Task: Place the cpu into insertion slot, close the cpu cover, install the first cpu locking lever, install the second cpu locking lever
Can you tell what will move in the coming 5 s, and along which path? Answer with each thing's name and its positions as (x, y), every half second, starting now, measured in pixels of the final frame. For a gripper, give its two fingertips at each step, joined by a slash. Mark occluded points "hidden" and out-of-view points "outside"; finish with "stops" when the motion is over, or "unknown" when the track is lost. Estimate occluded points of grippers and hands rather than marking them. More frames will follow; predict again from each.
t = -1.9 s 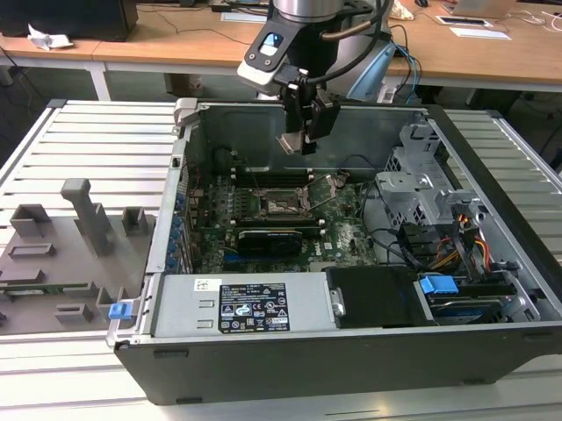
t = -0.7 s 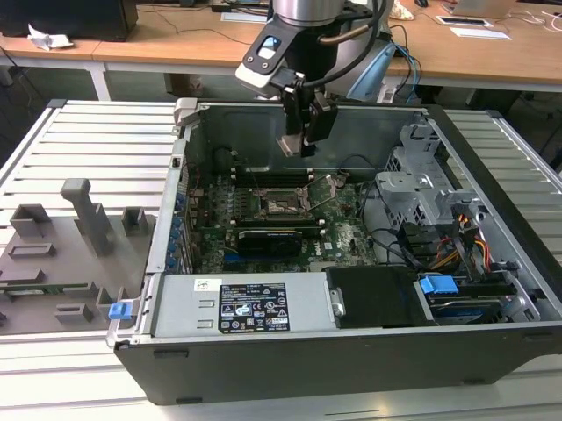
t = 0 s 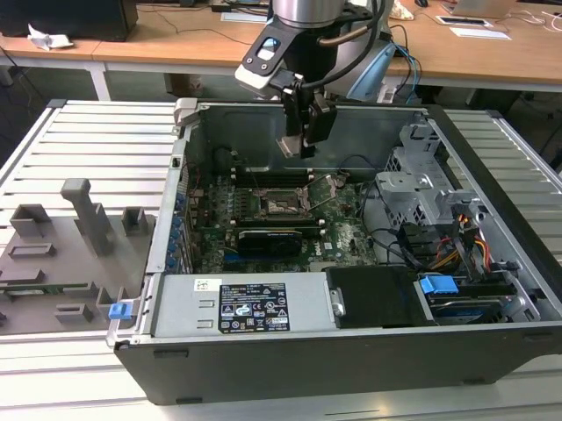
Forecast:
silver square cpu: (293, 146) (293, 147) (292, 148) (292, 149) (292, 150) (292, 152) (291, 153) (291, 154) (291, 155) stops
gripper: (306, 157)/(294, 139) (306, 158)/(294, 140) (305, 159)/(294, 141) (305, 160)/(294, 142) (305, 162)/(294, 143) (304, 163)/(294, 144) (304, 164)/(294, 146) (303, 166)/(294, 147) stops

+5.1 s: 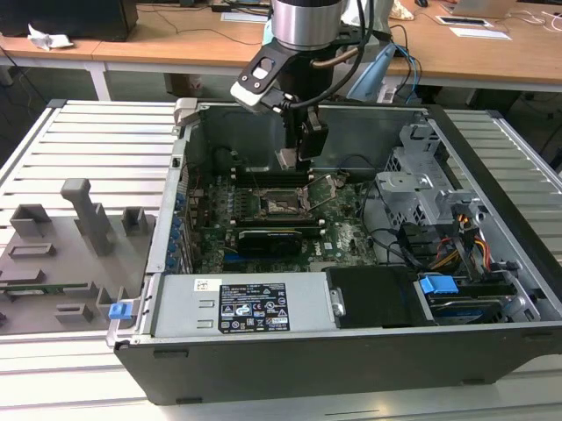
silver square cpu: (290, 159) (289, 160) (289, 161) (288, 163) (287, 166) (287, 168) (287, 171) (286, 174) (286, 176) (285, 180) (284, 182)
gripper: (302, 170)/(293, 151) (301, 172)/(293, 153) (301, 173)/(293, 154) (300, 175)/(293, 156) (300, 177)/(292, 158) (300, 180)/(292, 161) (299, 182)/(292, 164) (299, 185)/(291, 166) (299, 187)/(291, 168) (298, 191)/(291, 173) (296, 195)/(292, 176)

